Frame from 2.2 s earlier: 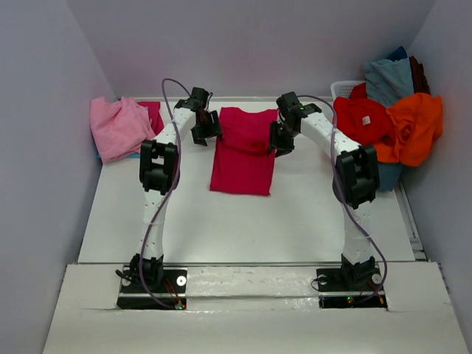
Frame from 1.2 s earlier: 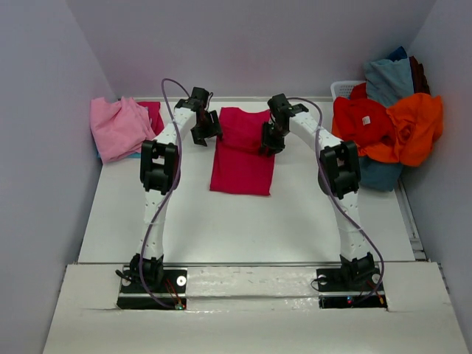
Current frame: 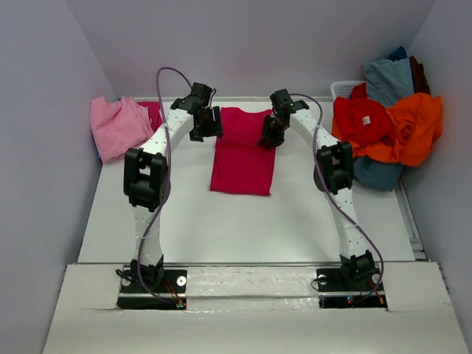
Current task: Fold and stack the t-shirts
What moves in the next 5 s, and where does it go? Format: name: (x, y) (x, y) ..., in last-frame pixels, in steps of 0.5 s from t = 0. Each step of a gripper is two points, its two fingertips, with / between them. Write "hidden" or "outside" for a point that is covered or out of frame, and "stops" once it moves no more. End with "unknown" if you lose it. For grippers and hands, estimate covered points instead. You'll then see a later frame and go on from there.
left gripper: (221, 137)/(203, 142) (237, 147)/(219, 150) (243, 153)/(223, 156) (240, 155)/(222, 156) (240, 151)/(221, 152) (240, 151)/(222, 152) (237, 147)/(219, 149) (234, 145)/(215, 147) (232, 145)/(211, 148) (223, 156)/(202, 161) (218, 167)/(199, 174)
right gripper: (260, 145)/(267, 148) (264, 148)/(273, 150) (254, 150)/(262, 153) (248, 150)/(256, 153) (248, 150)/(256, 153) (258, 142)/(266, 146) (261, 141)/(268, 144) (262, 143)/(269, 147) (266, 142)/(274, 147) (268, 160)/(278, 164) (265, 178)/(275, 183)

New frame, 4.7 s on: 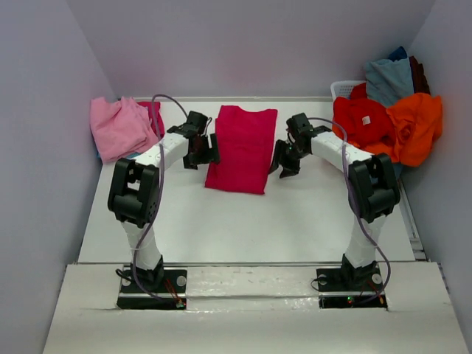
left gripper: (218, 163)/(197, 170) (218, 170)/(200, 177) (219, 176)/(203, 184) (221, 181)/(206, 190) (221, 182)/(206, 192) (220, 183)/(208, 192) (219, 185)/(209, 193) (219, 184)/(209, 193) stops
right gripper: (268, 173)/(280, 178) (262, 182)/(272, 187) (258, 190)/(266, 196) (256, 193)/(264, 201) (256, 190)/(263, 198) (258, 190)/(263, 194) (259, 190)/(262, 193) stops

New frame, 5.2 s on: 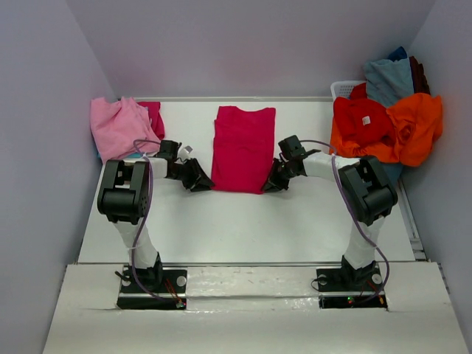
crimson t-shirt: (243, 150) (243, 150) (243, 150) (241, 156) (238, 161) (239, 171) (240, 178) stops
left gripper: (215, 185)/(211, 189) (214, 187)/(212, 189) (214, 187)/(212, 189) (214, 195)/(212, 196) (214, 203)/(212, 204) (215, 215)/(212, 216) (216, 221)/(208, 225) (219, 205)/(207, 210) (219, 192)/(207, 198) (220, 202)/(207, 207) (220, 203)/(208, 207)
right gripper: (262, 190)/(264, 192) (262, 190)/(264, 192) (266, 190)/(268, 192) (267, 193)/(270, 195) (269, 197)/(271, 198) (271, 208)/(273, 209) (271, 218)/(278, 220) (266, 208)/(278, 211) (262, 198)/(274, 200) (265, 202)/(275, 204) (267, 204)/(278, 207)

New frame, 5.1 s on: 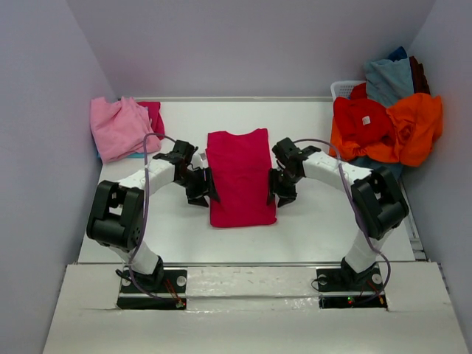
crimson t-shirt: (240, 179) (240, 179) (240, 179) (240, 179) (240, 179) (240, 179) (238, 187) (242, 203) (243, 195) (239, 188) (238, 174)
left gripper: (220, 202)/(209, 206) (218, 218)/(203, 225) (221, 216)/(207, 224) (223, 216)/(210, 223) (224, 215)/(211, 221) (218, 218)/(214, 219) (218, 229)/(215, 229) (216, 238)/(213, 240) (221, 207)/(218, 208) (219, 183)/(216, 184) (219, 158)/(216, 159)
right gripper: (268, 204)/(278, 207) (273, 223)/(284, 226) (269, 218)/(281, 223) (267, 217)/(278, 221) (266, 217)/(277, 221) (270, 216)/(273, 217) (272, 217)/(275, 218) (280, 231)/(283, 232) (271, 204)/(274, 206) (262, 182)/(265, 183) (264, 160)/(267, 162)

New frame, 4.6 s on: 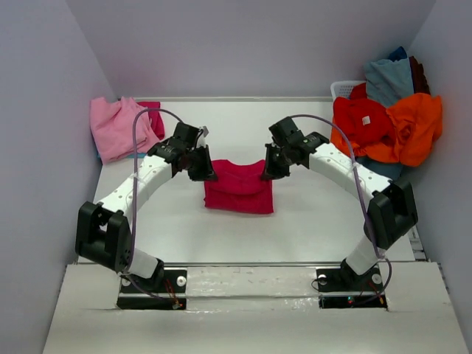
crimson t-shirt: (238, 187) (238, 170) (240, 153) (242, 149) stops
left gripper: (218, 178)/(215, 180) (219, 152)/(216, 153) (224, 133)/(221, 134) (230, 122)/(211, 131) (230, 120)/(210, 128) (222, 124)/(206, 133) (224, 123)/(211, 131) (226, 122)/(216, 128) (228, 121)/(221, 125) (226, 127)/(222, 129) (221, 119)/(219, 121)
right gripper: (261, 178)/(264, 179) (265, 156)/(268, 157) (266, 136)/(269, 138) (258, 123)/(279, 131) (264, 133)/(283, 142) (264, 147)/(277, 153) (263, 149)/(275, 155) (262, 151)/(274, 157) (260, 153)/(272, 159) (260, 156)/(272, 162) (262, 161)/(273, 166)

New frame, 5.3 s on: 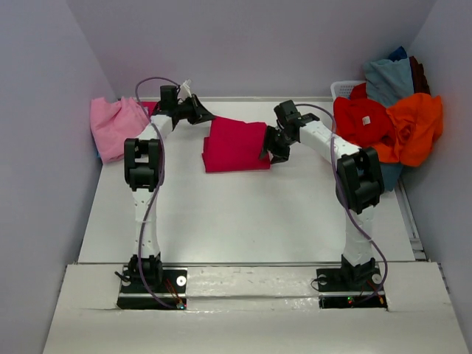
crimson t-shirt: (237, 145) (234, 145) (232, 146) (230, 146) (227, 147) (225, 147) (220, 146) stops
left gripper: (215, 117)/(213, 119) (210, 118)/(208, 121) (206, 120)/(204, 122) (202, 123)/(201, 125) (199, 126)/(197, 128) (195, 129)/(194, 131) (189, 128)/(188, 130) (186, 129)/(183, 132) (184, 122)/(175, 129) (205, 117)/(197, 123) (233, 135)/(225, 141)
right gripper: (260, 159)/(271, 164) (254, 156)/(264, 161) (245, 153)/(254, 157) (240, 151)/(250, 155) (238, 151)/(248, 154) (236, 151)/(247, 153) (240, 145)/(254, 149) (240, 144)/(257, 150) (240, 156)/(257, 163) (232, 160)/(249, 169) (230, 161)/(245, 170)

